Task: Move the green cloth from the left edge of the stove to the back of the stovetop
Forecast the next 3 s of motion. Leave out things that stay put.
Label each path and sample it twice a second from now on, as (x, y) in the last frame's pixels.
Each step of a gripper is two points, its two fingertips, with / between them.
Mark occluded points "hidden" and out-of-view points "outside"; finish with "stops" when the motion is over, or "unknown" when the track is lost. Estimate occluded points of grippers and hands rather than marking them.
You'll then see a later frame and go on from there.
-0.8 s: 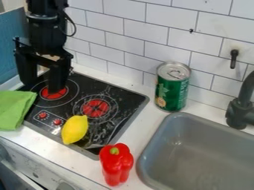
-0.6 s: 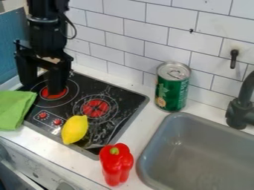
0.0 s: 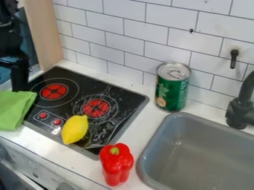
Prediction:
green cloth: (7, 109) (7, 109) (7, 109) (10, 111) (28, 89) (53, 87) (79, 86)
black robot gripper: (0, 88)/(19, 96) (0, 93)/(12, 101) (0, 103)/(3, 110) (0, 112)/(8, 118) (14, 90)/(34, 92) (26, 75)/(47, 78) (37, 61)/(61, 64)

